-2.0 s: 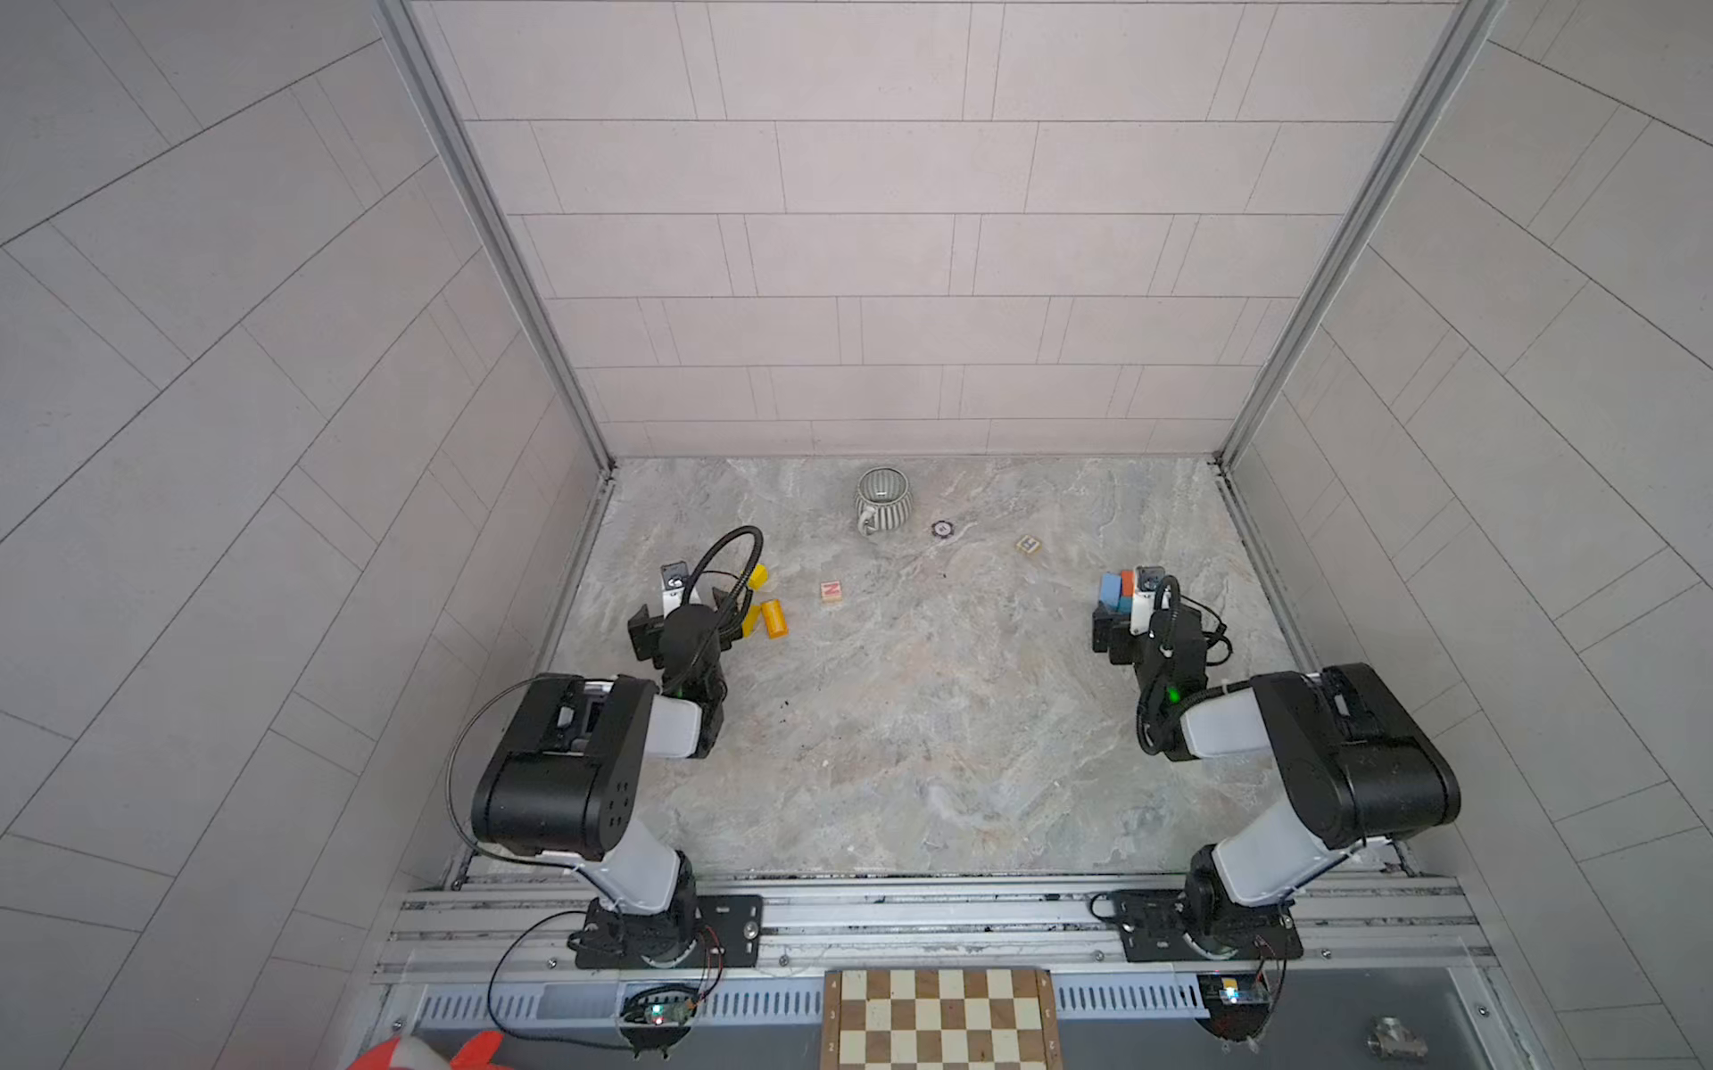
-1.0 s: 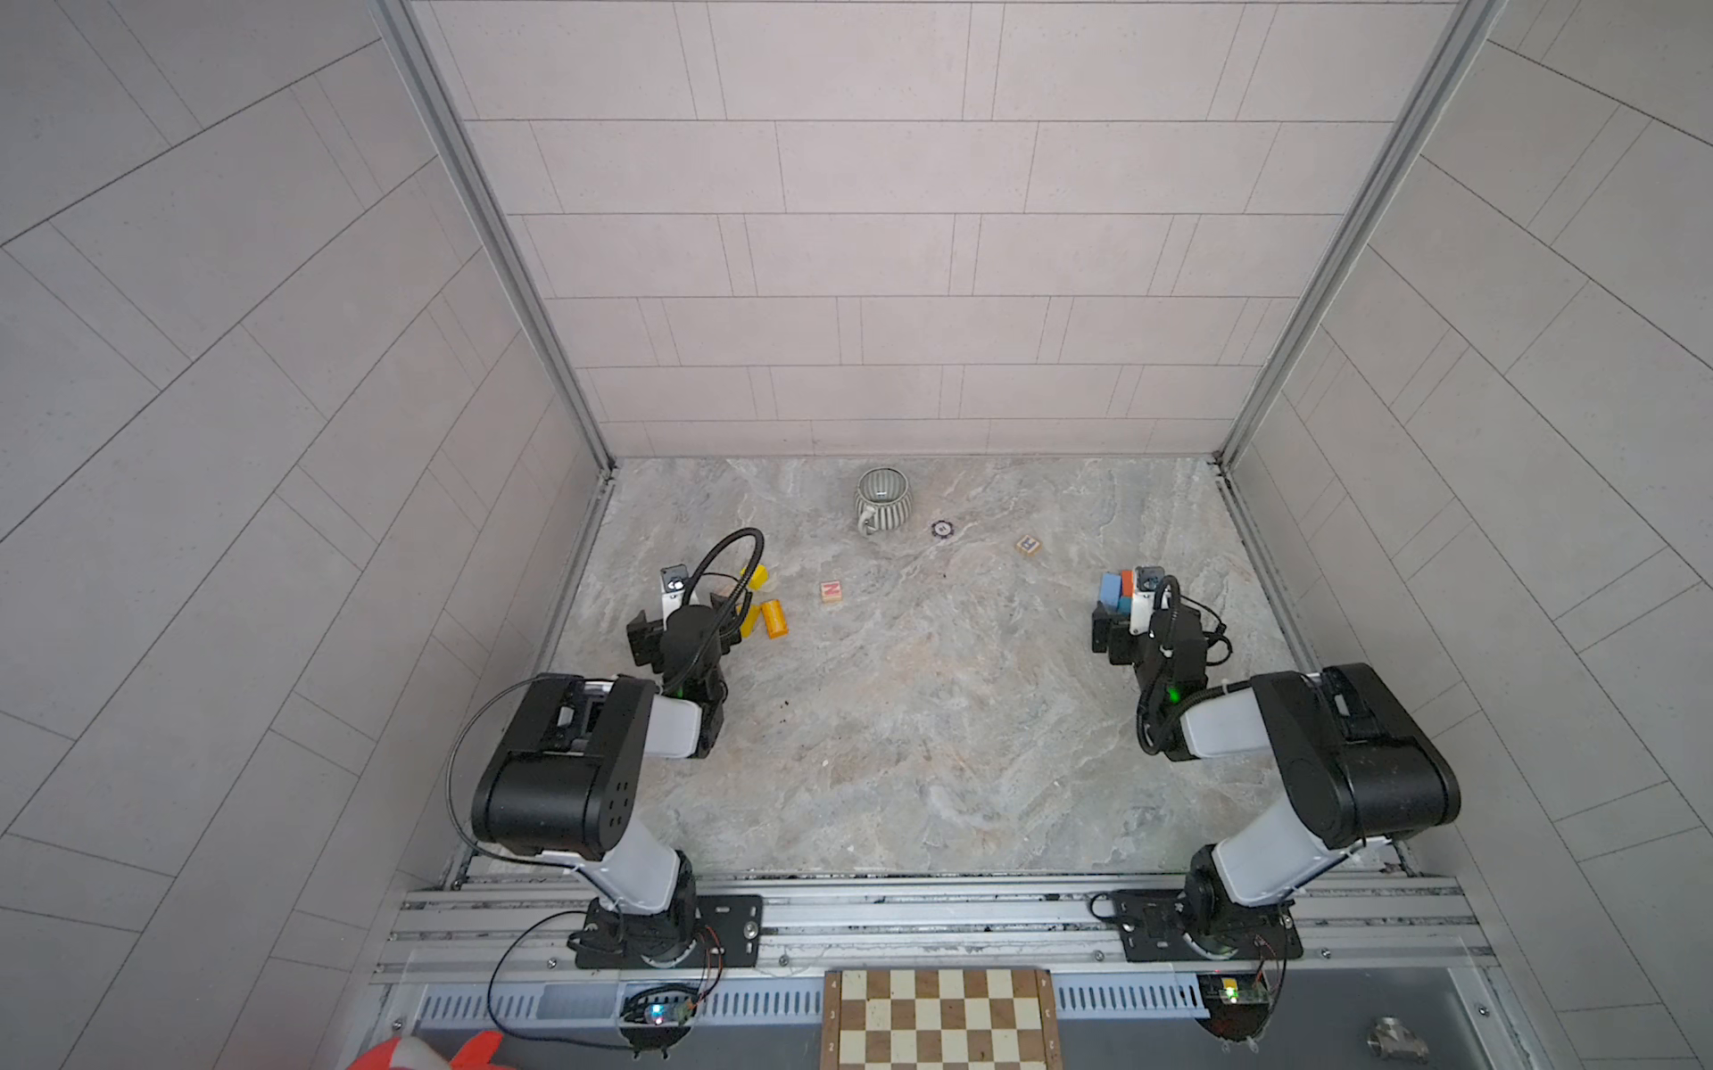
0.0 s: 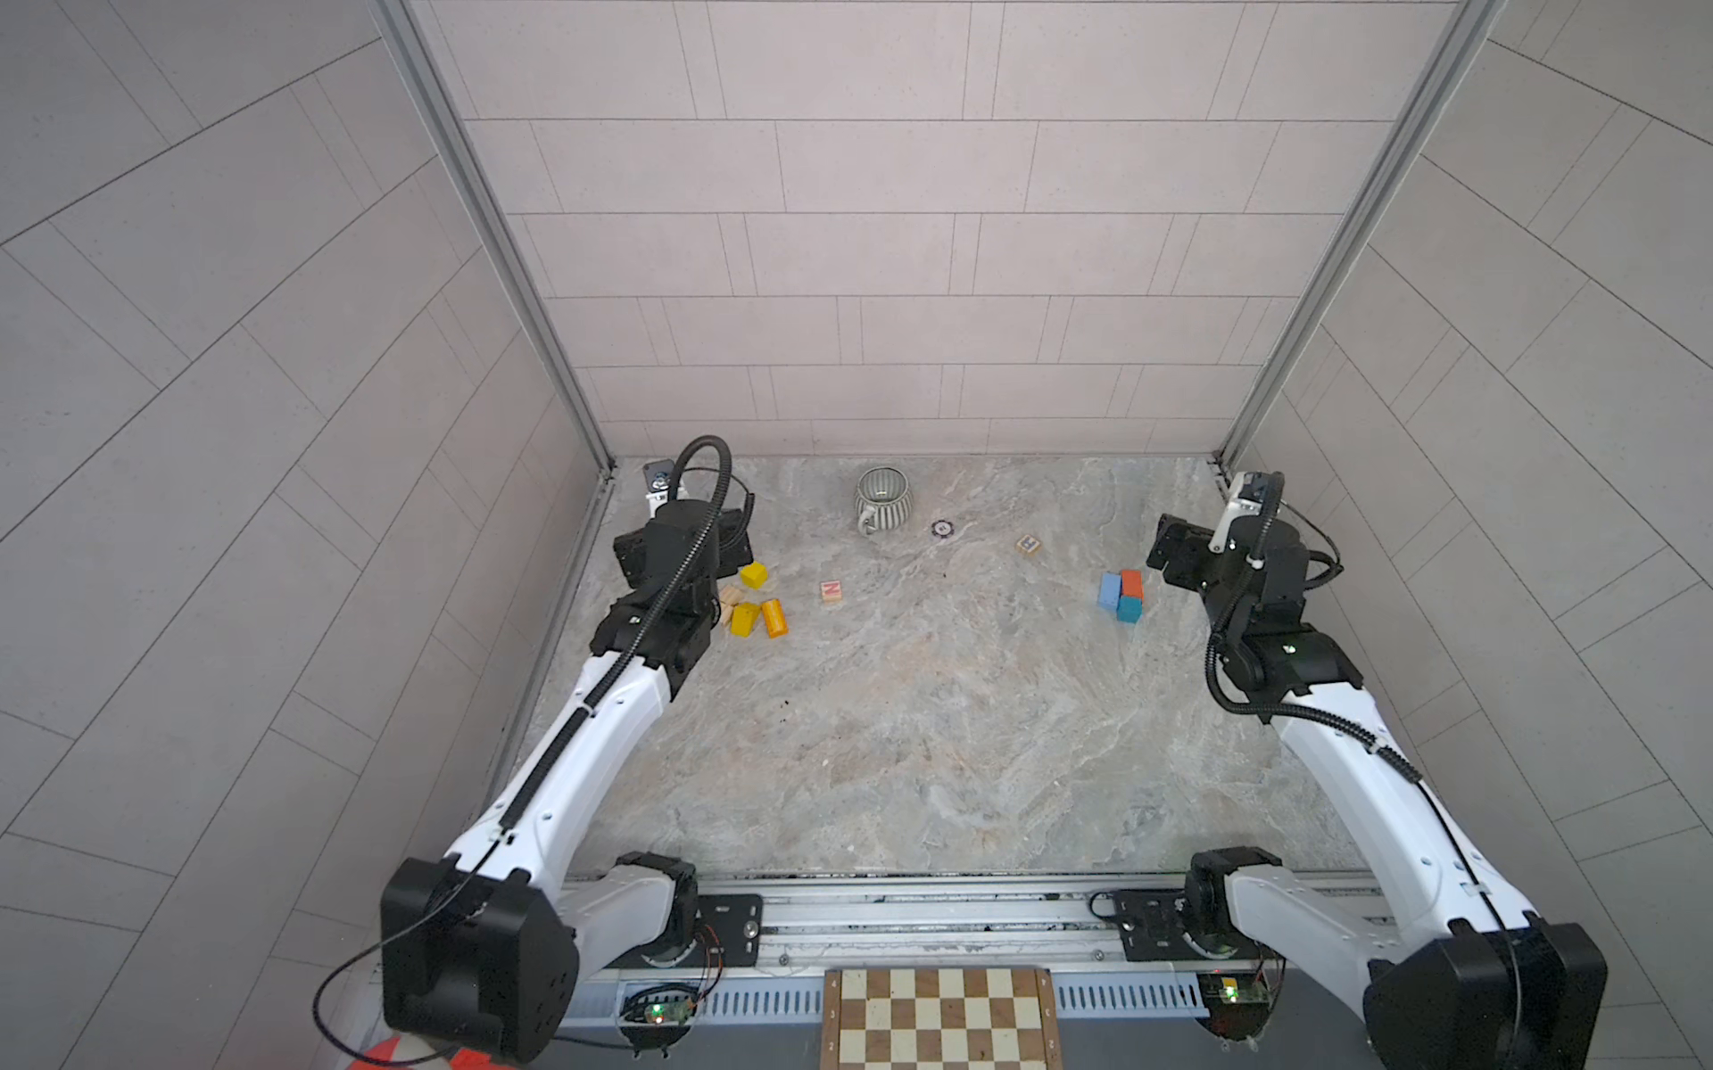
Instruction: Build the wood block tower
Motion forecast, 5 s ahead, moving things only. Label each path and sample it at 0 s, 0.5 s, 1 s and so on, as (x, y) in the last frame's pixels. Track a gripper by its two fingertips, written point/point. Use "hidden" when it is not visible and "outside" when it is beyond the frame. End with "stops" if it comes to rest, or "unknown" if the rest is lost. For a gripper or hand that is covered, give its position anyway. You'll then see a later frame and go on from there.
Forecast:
left gripper: (632, 548)/(741, 535) (685, 595)/(753, 599) (704, 600)/(756, 620) (713, 605)/(753, 631) (714, 610)/(745, 635) (715, 613)/(741, 637) (715, 614)/(741, 638) (717, 615)/(744, 639) (753, 614)/(772, 641) (802, 621)/(813, 651) (809, 623)/(820, 655)
right gripper: (1162, 527)/(1151, 562) (1021, 560)/(1025, 597) (903, 554)/(912, 589) (844, 558)/(854, 592) (822, 570)/(831, 603) (815, 576)/(822, 607) (817, 579)/(824, 605) (819, 580)/(824, 605) (886, 591)/(890, 615) (984, 613)/(984, 637) (986, 622)/(986, 646)

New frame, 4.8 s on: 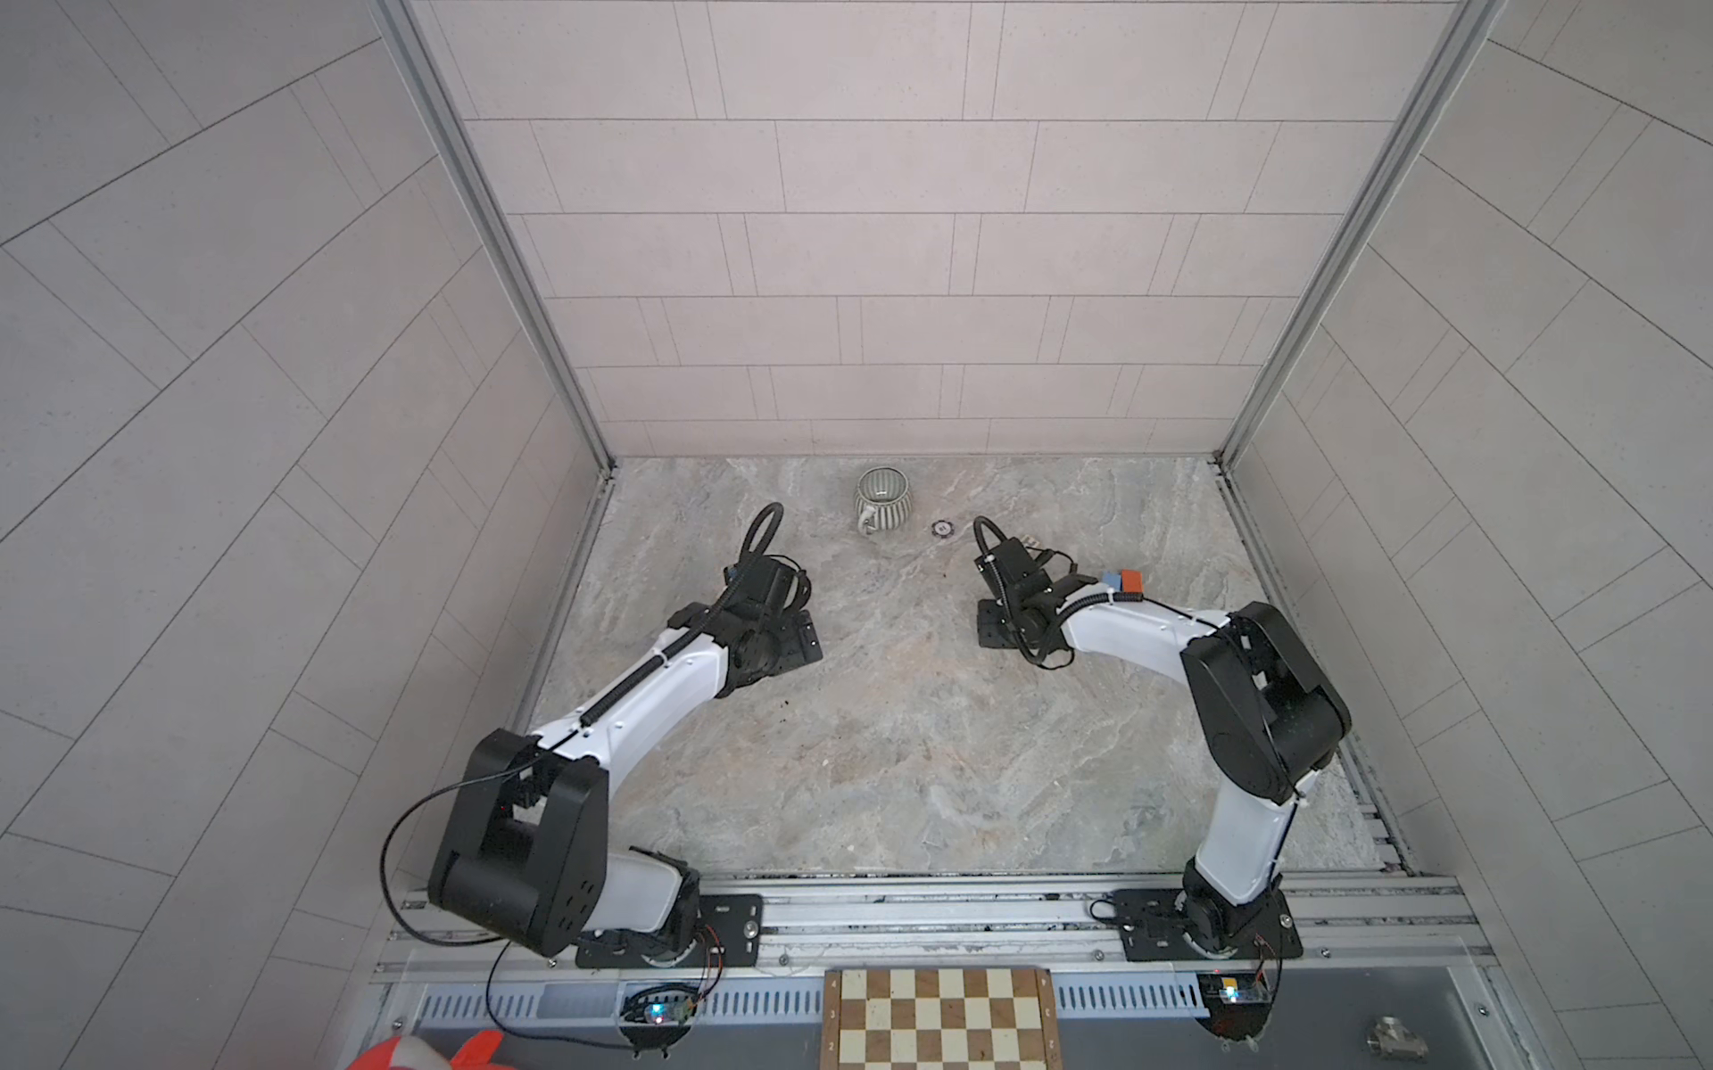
left gripper: (808, 623)/(819, 655) (811, 623)/(821, 655) (807, 591)/(817, 621) (724, 596)/(759, 595) (708, 586)/(746, 580) (711, 594)/(747, 591) (714, 597)/(747, 594) (715, 595)/(742, 592) (714, 594)/(738, 591) (731, 586)/(755, 584) (785, 577)/(809, 575)
right gripper: (988, 621)/(988, 645) (983, 625)/(983, 649) (987, 628)/(989, 652) (977, 629)/(995, 661) (970, 626)/(996, 663) (969, 628)/(994, 666) (967, 633)/(993, 668) (968, 638)/(993, 672) (968, 643)/(992, 675) (978, 639)/(1001, 669) (1010, 627)/(1031, 653)

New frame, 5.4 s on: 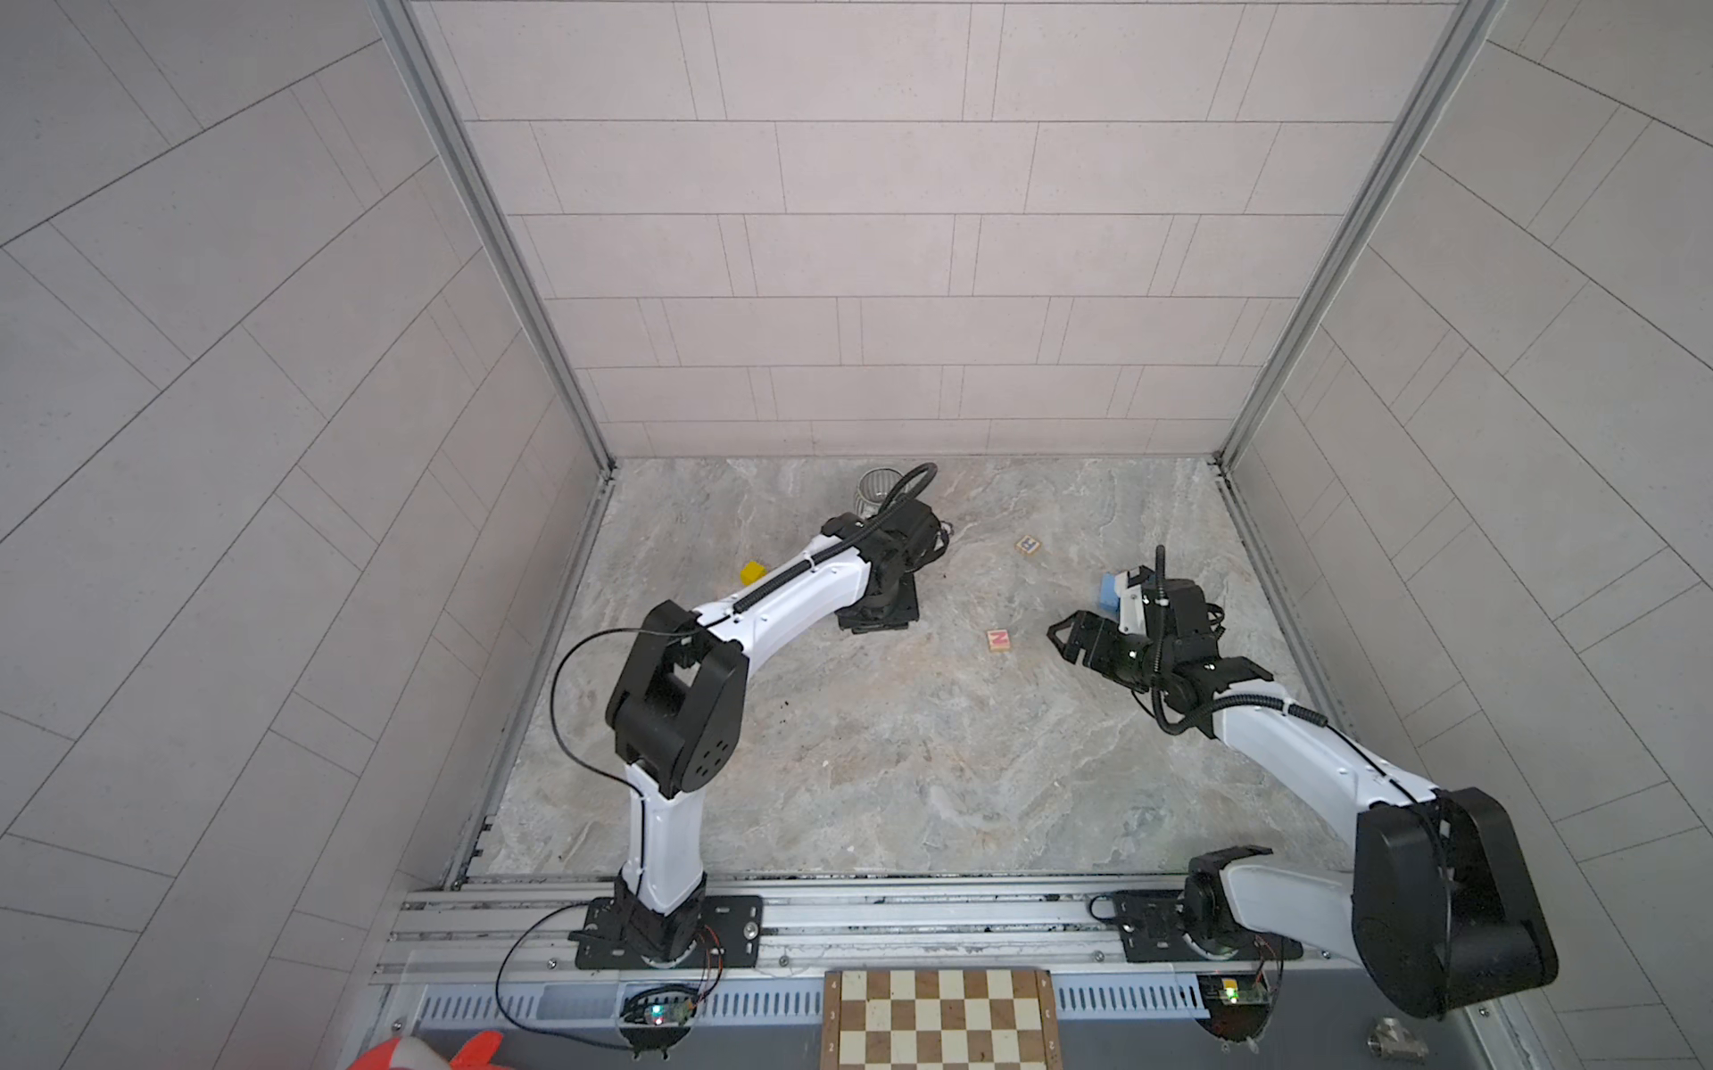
left gripper: (875, 623)/(899, 623) (923, 645)/(947, 643) (951, 646)/(975, 643) (961, 645)/(987, 642) (959, 643)/(991, 638) (953, 636)/(975, 637) (946, 629)/(951, 637) (959, 631)/(959, 642) stops
right gripper: (1049, 631)/(1068, 658) (1045, 637)/(1067, 663) (1046, 637)/(1068, 663) (1046, 638)/(1068, 665) (1052, 638)/(1073, 664) (1051, 637)/(1067, 657) (1045, 637)/(1053, 648) (1023, 644)/(1031, 652) (1012, 640)/(1020, 648) (1006, 637)/(1014, 646) (1014, 618)/(1022, 627)

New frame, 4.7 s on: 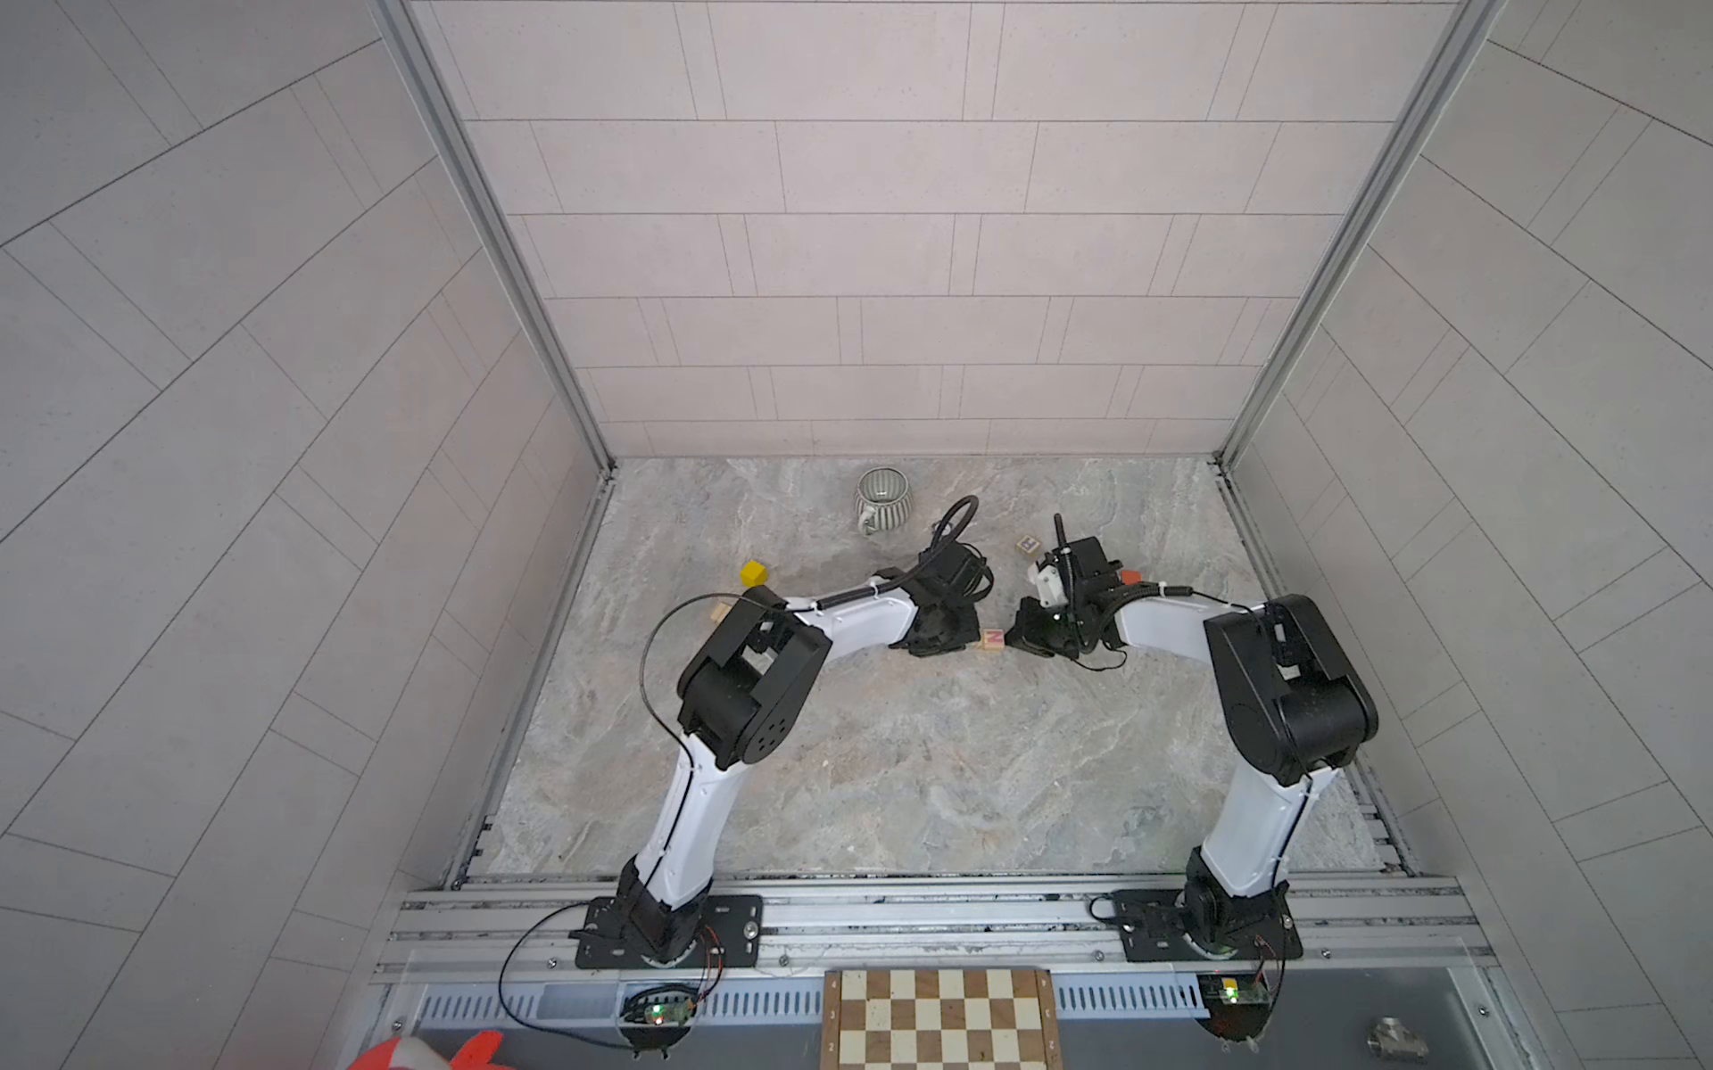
left gripper: (966, 634)/(966, 645) (955, 617)/(957, 627) (926, 612)/(929, 622) (899, 617)/(901, 628) (886, 615)/(889, 626) stops
right gripper: (1004, 637)/(1012, 645) (1019, 608)/(1027, 618) (1028, 560)/(1032, 577) (1019, 543)/(1035, 558) (1007, 538)/(1037, 550) (1002, 529)/(1036, 544) (1001, 532)/(1034, 547) (1001, 537)/(1032, 550) (993, 535)/(1022, 548) stops

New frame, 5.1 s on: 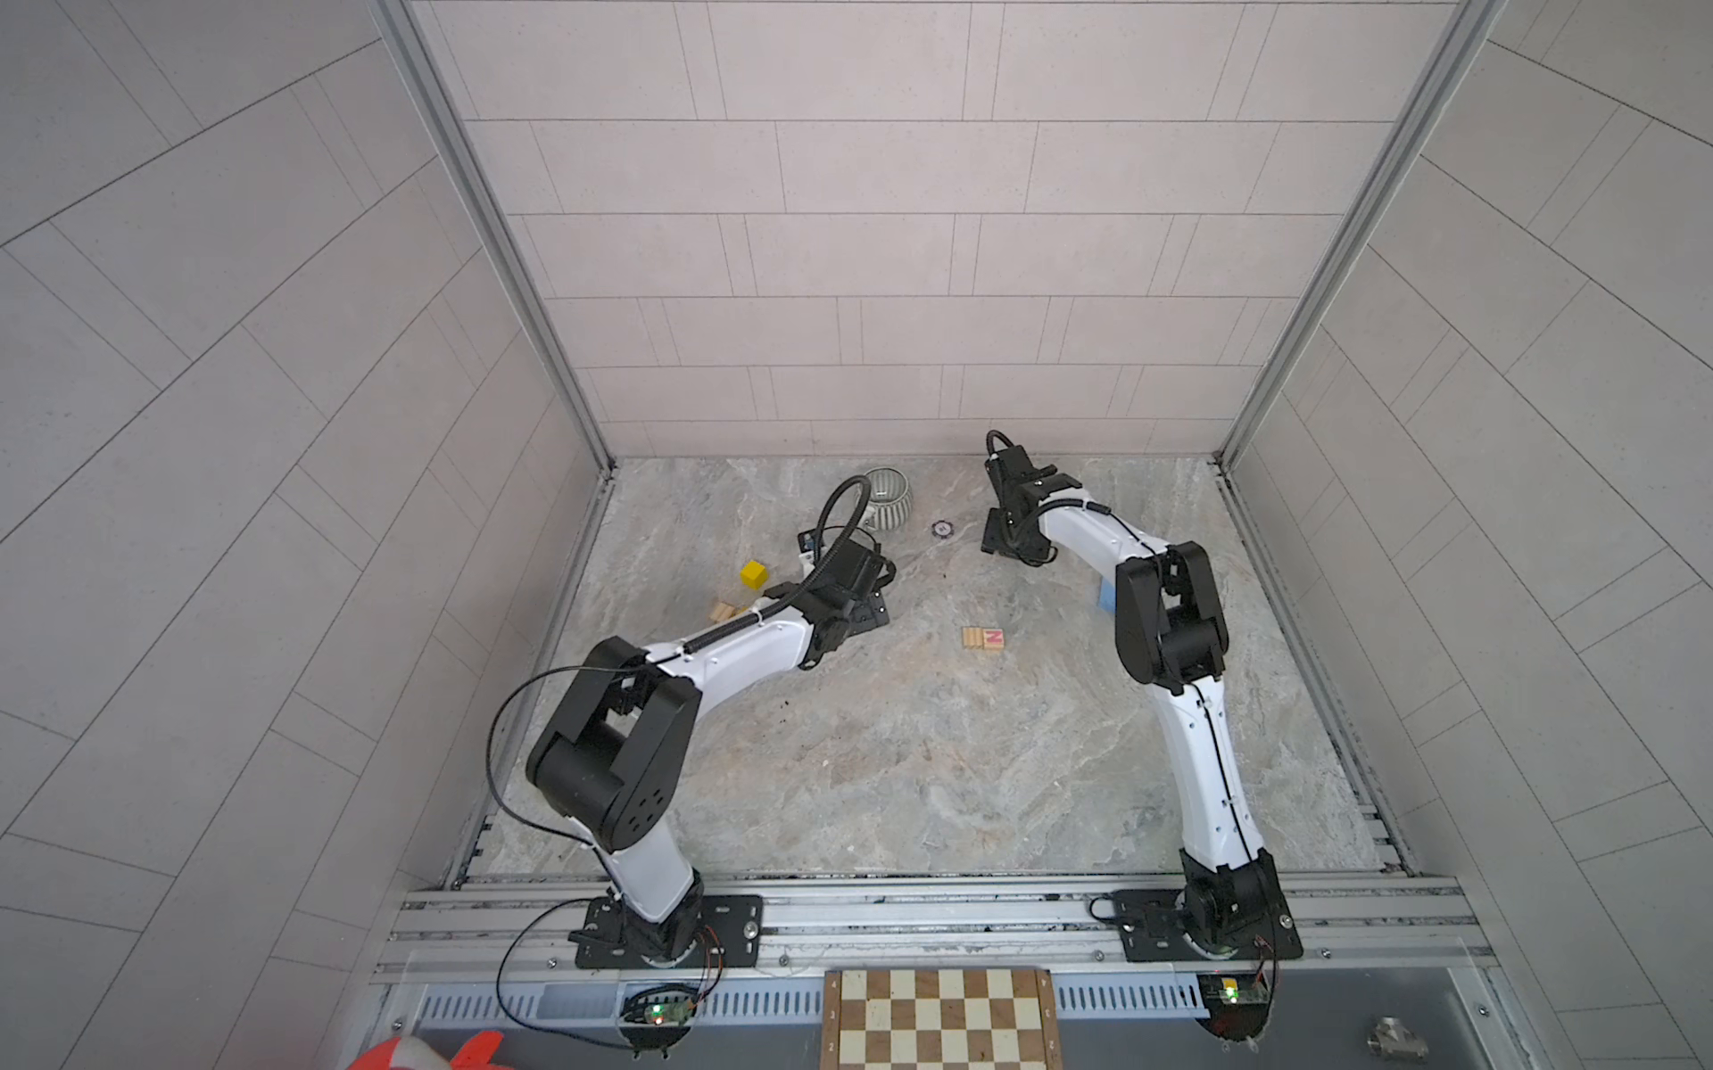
left gripper: (881, 613)/(883, 623) (881, 613)/(883, 623) (881, 613)/(883, 623) (878, 614)/(881, 625) (871, 617)/(874, 628) (850, 647)/(853, 658) (838, 677)/(840, 688) stops
right gripper: (985, 546)/(1012, 556) (985, 545)/(1009, 556) (979, 542)/(1003, 553) (980, 546)/(1004, 556) (986, 561)/(1010, 570) (1011, 619)/(1032, 627) (991, 669)/(1016, 674) (963, 681)/(987, 683) (961, 672)/(985, 675) stops

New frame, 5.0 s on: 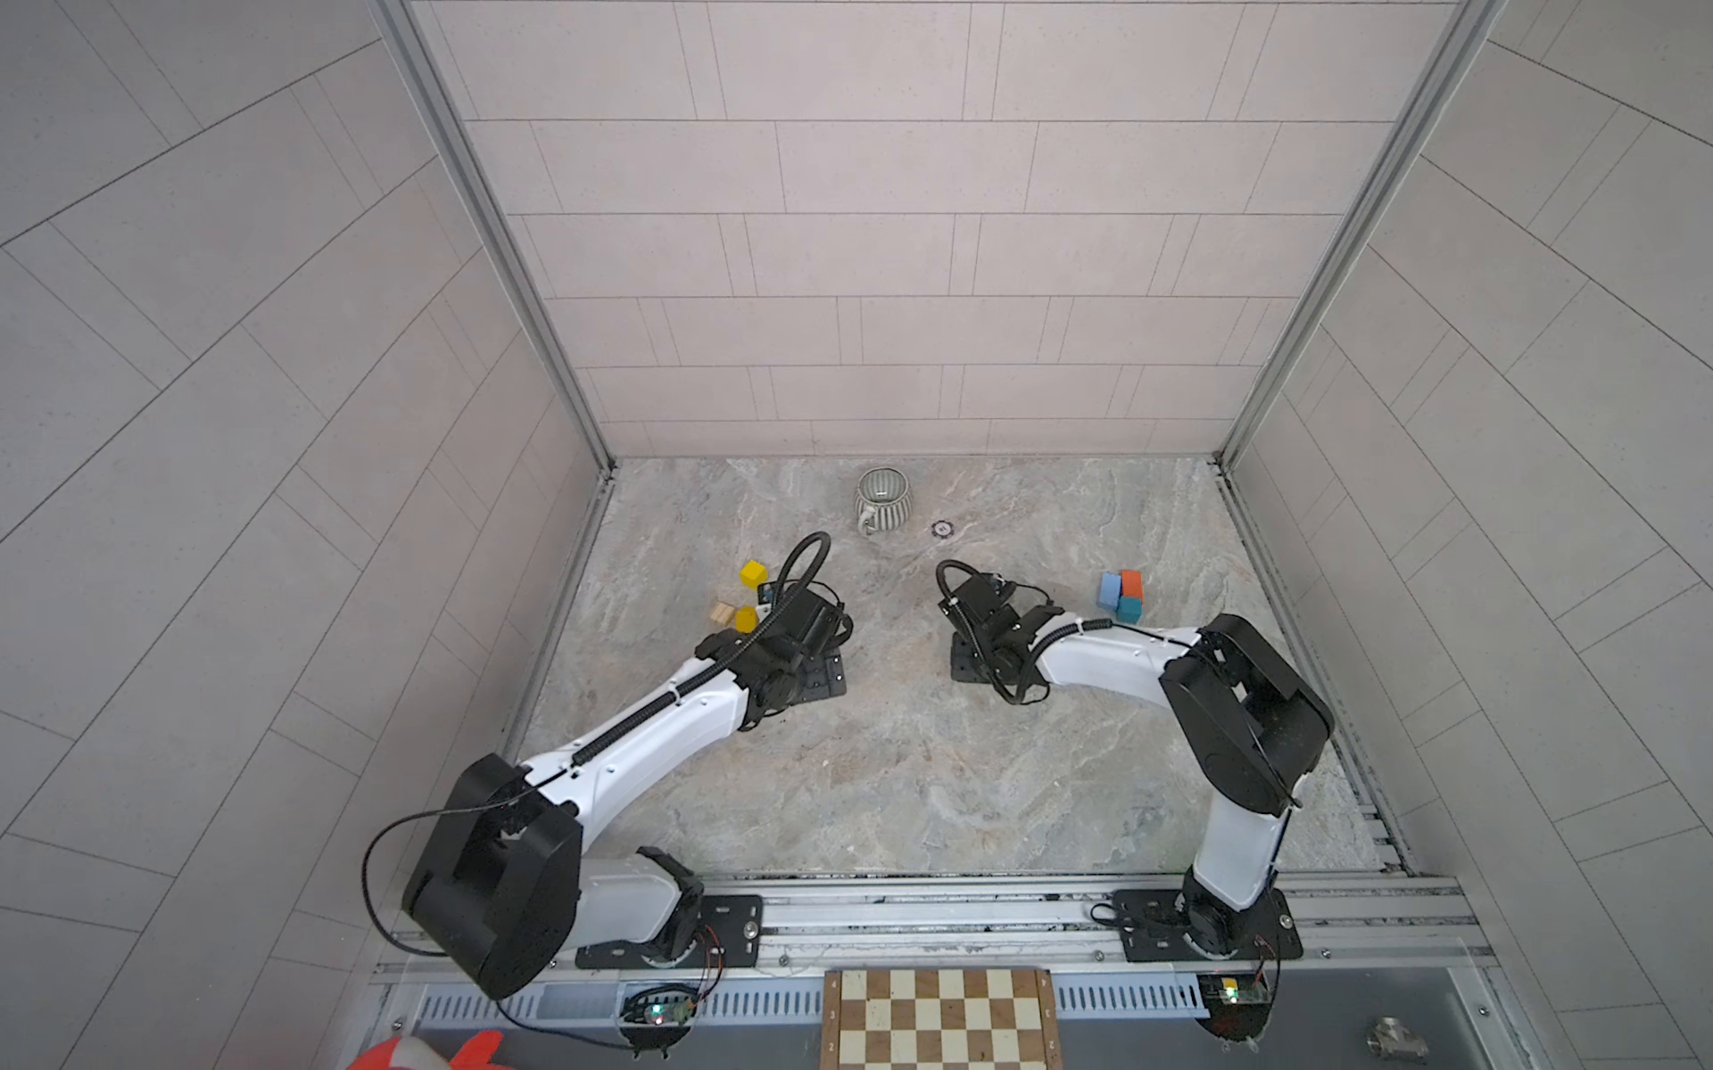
left gripper: (840, 679)/(843, 690) (840, 679)/(843, 690) (835, 679)/(838, 690) (786, 642)/(793, 659) (740, 624)/(764, 632) (705, 615)/(745, 608) (696, 615)/(736, 610) stops
right gripper: (961, 661)/(985, 663) (958, 661)/(988, 663) (947, 658)/(982, 663) (961, 640)/(978, 666) (987, 655)/(1008, 693) (1014, 676)/(1041, 722) (1009, 666)/(1044, 717) stops

